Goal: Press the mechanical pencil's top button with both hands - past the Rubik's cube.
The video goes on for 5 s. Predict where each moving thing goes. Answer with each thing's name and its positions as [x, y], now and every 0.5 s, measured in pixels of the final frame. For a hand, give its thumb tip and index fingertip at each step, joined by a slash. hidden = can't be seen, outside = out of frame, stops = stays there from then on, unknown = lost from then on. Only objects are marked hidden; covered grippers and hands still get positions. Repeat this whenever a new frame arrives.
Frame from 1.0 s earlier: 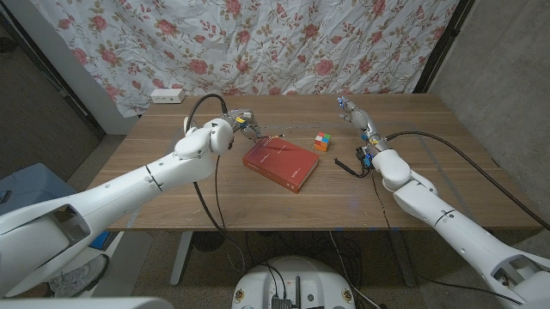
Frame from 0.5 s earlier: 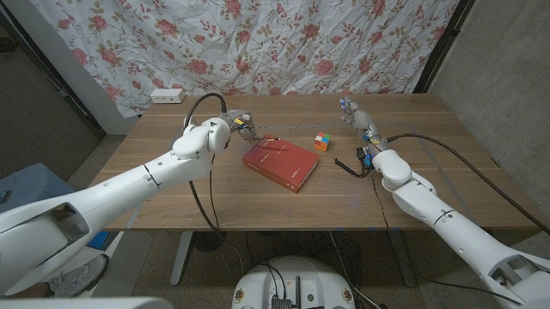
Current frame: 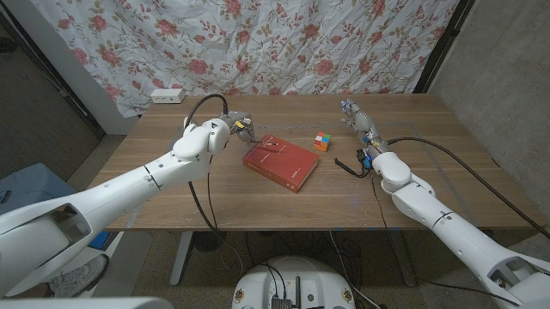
right robot hand: [342, 119]/[342, 106] [342, 120]/[343, 108] [343, 121]/[344, 109] [343, 122]/[345, 110] [343, 123]/[345, 111] [344, 124]/[345, 112] [345, 125]/[346, 112] [345, 126]/[347, 113] stops

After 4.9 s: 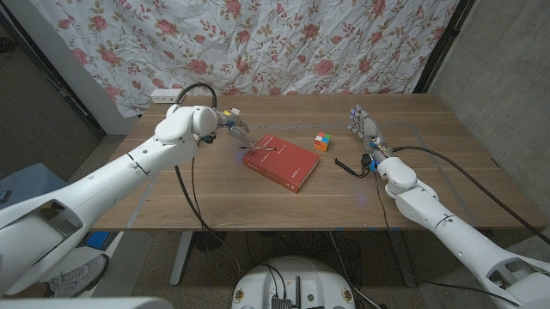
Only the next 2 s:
left robot hand: [252, 143]/[249, 130] [259, 137]/[252, 125] [260, 127]/[249, 118] [253, 120]/[246, 113] [250, 118]/[243, 112]

